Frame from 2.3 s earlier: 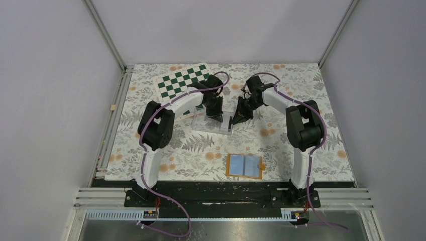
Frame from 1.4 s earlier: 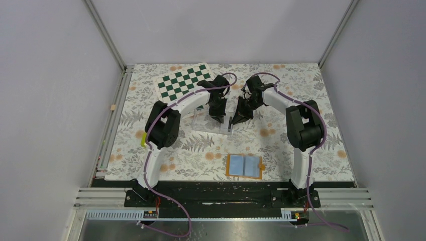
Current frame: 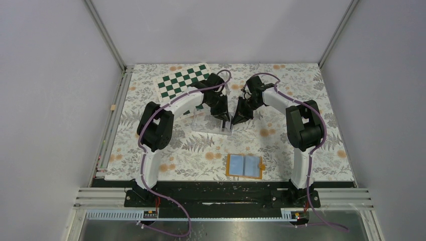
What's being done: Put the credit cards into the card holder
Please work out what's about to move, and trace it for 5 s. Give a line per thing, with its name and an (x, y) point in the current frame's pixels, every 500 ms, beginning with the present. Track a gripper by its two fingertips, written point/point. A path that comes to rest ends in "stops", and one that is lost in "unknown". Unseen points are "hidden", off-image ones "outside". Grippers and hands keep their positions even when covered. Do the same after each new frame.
robot's left gripper: (228, 120)/(230, 120) (220, 121)/(227, 121) (219, 122)/(224, 122) (221, 123)/(222, 123) (222, 123)/(222, 123) (223, 122)/(223, 122) (228, 120)/(230, 120) (225, 121)/(227, 121) (218, 121)/(222, 121) (219, 123)/(221, 123) (221, 123)/(222, 123)

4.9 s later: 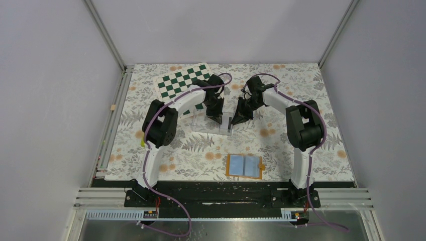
white card with black stripe: (226, 123) (226, 123) (227, 123) (227, 123) (227, 124) (225, 125) (224, 126) (222, 127) (223, 134) (227, 139) (231, 143)
robot's left gripper: (221, 123)/(222, 123) (222, 123)/(222, 123) (222, 122)/(223, 122) (224, 121)/(224, 121) (230, 120)/(233, 120) (229, 120)/(229, 120) (222, 115)/(222, 115) (218, 118)/(218, 118) (219, 133)/(219, 133) (224, 134)/(224, 134) (224, 136)/(225, 134)
robot's right gripper: (232, 124)/(232, 124) (232, 124)/(232, 124) (232, 124)/(232, 124) (232, 124)/(233, 124) (232, 124)/(232, 124) (232, 124)/(232, 124) (228, 114)/(237, 118) (232, 120)/(241, 123) (231, 131)/(233, 136) (230, 131)/(230, 133) (229, 136)/(229, 136)

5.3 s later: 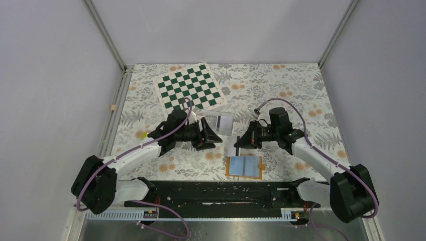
white card with black stripe: (234, 146) (239, 150) (244, 154) (247, 157) (245, 159) (243, 160) (243, 163) (245, 167) (244, 165) (244, 163) (242, 159)
robot's left gripper: (216, 146)/(222, 141) (217, 161)/(223, 159) (221, 164)/(225, 163) (224, 163)/(225, 162) stops
robot's right gripper: (235, 145)/(235, 145) (249, 154)/(249, 154) (250, 156)/(250, 156) (248, 157)/(248, 157) (246, 159)/(246, 159) (243, 159)/(243, 159) (243, 162)/(243, 162) (245, 167)/(245, 167) (242, 164)/(242, 164) (246, 163)/(246, 163) (244, 159)/(244, 159)

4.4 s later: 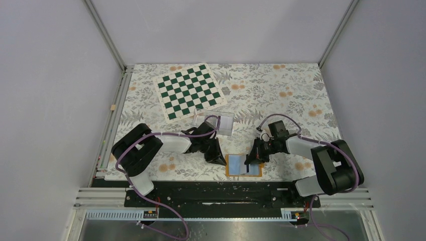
white card with black stripe: (244, 164) (242, 160) (242, 161) (243, 165) (243, 166) (244, 166) (240, 168) (234, 170) (237, 168) (238, 167) (236, 170)
robot's right gripper: (245, 163)/(245, 163) (245, 159)/(245, 159) (242, 159)/(242, 159) (244, 165)/(244, 165) (242, 165)/(242, 165) (240, 164)/(246, 166) (235, 167)/(242, 169) (225, 169)/(234, 170) (227, 168)/(240, 167) (230, 168)/(244, 166) (234, 171)/(242, 170)

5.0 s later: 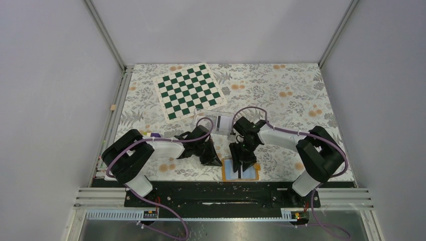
white card with black stripe: (236, 170) (228, 171) (227, 171) (229, 170) (230, 172) (232, 172) (231, 175) (231, 178) (231, 177) (230, 173) (230, 173)
robot's left gripper: (221, 165)/(222, 164) (221, 165)/(222, 164) (215, 165)/(221, 162) (221, 166)/(226, 163) (230, 166)/(233, 164) (216, 172)/(223, 169) (219, 178)/(227, 173) (222, 183)/(231, 177) (224, 176)/(229, 173) (222, 168)/(227, 165) (223, 169)/(229, 167)
robot's right gripper: (234, 171)/(242, 170) (230, 173)/(235, 172) (227, 170)/(236, 168) (238, 173)/(239, 173) (238, 174)/(238, 174) (240, 173)/(240, 173) (239, 177)/(239, 177) (239, 179)/(239, 179) (238, 180)/(238, 180) (225, 170)/(225, 170) (234, 170)/(234, 170)

